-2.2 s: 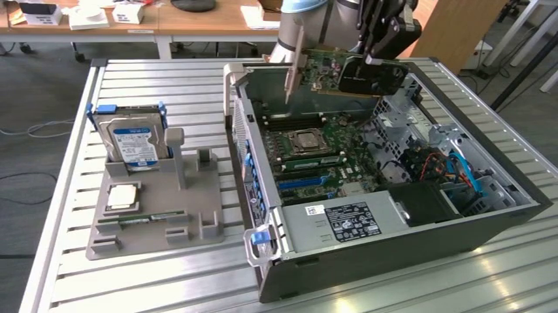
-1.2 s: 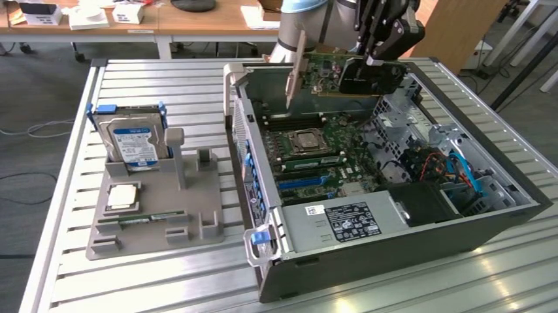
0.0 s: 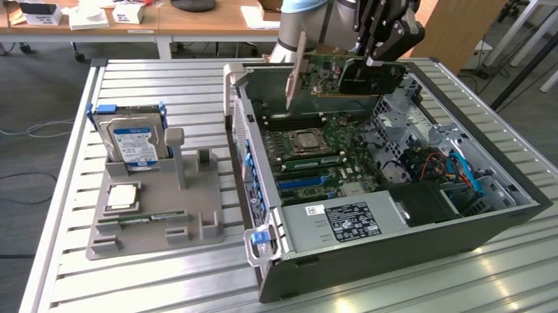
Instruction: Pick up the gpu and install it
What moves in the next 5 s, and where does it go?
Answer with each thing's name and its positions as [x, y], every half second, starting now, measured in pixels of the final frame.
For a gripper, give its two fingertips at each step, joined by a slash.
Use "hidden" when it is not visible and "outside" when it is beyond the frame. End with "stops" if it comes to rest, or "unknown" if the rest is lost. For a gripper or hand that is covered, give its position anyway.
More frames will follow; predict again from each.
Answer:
green graphics card: [346, 75] [344, 77] [343, 79] [343, 80] [341, 84] [339, 88] [338, 90] [336, 93] [335, 96] [335, 98] [334, 101]
black gripper: [373, 67]/[371, 62] [372, 69]/[369, 64] [370, 71]/[368, 66] [370, 73]/[367, 67] [368, 76]/[365, 71] [366, 80]/[363, 74] [365, 82]/[362, 77] [364, 85]/[362, 80] [363, 88]/[360, 83] [361, 92]/[358, 87] [360, 95]/[357, 90]

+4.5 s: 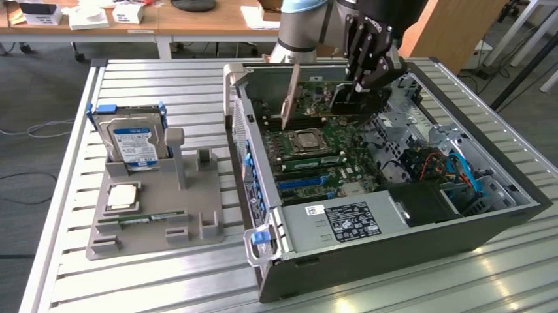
green graphics card: [335, 98] [334, 101] [333, 104] [332, 106] [331, 108] [330, 110] [330, 111] [329, 113] stops
black gripper: [361, 92]/[358, 87] [360, 95]/[357, 90] [359, 98]/[356, 93] [358, 101]/[355, 95] [357, 103]/[355, 98] [357, 104]/[354, 99] [356, 107]/[353, 102] [355, 109]/[353, 103] [354, 110]/[352, 105] stops

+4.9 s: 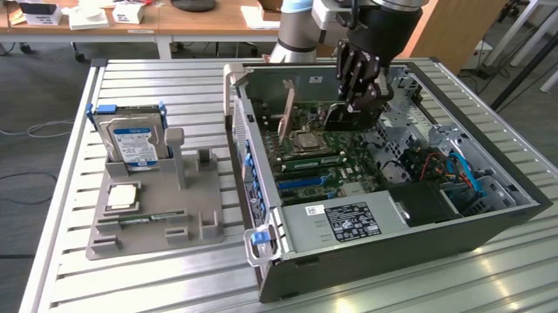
green graphics card: [328, 116] [327, 118] [327, 120] [326, 121] [325, 123] [325, 124] [324, 126] [323, 129] [323, 131] [321, 135] [320, 137]
black gripper: [353, 112]/[350, 107] [353, 114]/[350, 109] [352, 115]/[349, 110] [351, 117]/[349, 112] [351, 118]/[348, 113] [350, 120]/[348, 114] [349, 122]/[347, 116] [348, 125]/[345, 120] [347, 128]/[344, 123] [345, 131]/[343, 126] [344, 133]/[342, 128]

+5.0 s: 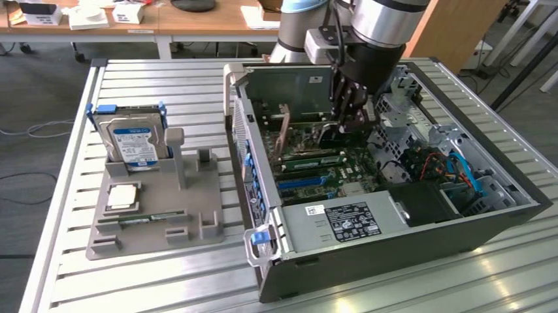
green graphics card: [320, 137] [319, 140] [318, 143] [316, 145] [316, 147] [315, 149] [314, 151] [313, 153] [312, 154] stops
black gripper: [344, 133]/[342, 128] [343, 136]/[341, 131] [342, 140]/[340, 134] [341, 143]/[338, 137] [340, 145]/[337, 140] [339, 148]/[336, 142] [337, 149]/[335, 144] [336, 151]/[334, 146] [335, 152]/[333, 147] stops

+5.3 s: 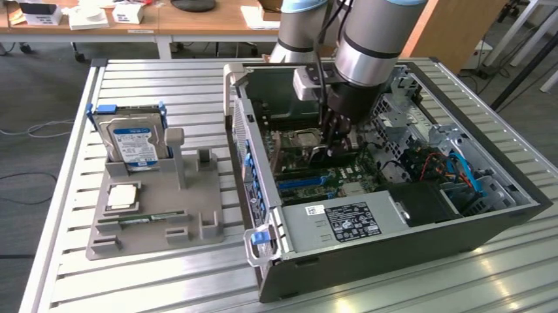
green graphics card: [310, 157] [310, 159] [309, 160] [308, 161] [307, 162] [307, 163] [306, 164] [305, 166] stops
black gripper: [333, 156]/[331, 151] [332, 158]/[330, 153] [331, 159]/[329, 154] [330, 160]/[328, 155] [329, 162]/[327, 156] [328, 163]/[326, 157] [326, 163]/[325, 158] [325, 165]/[323, 160] stops

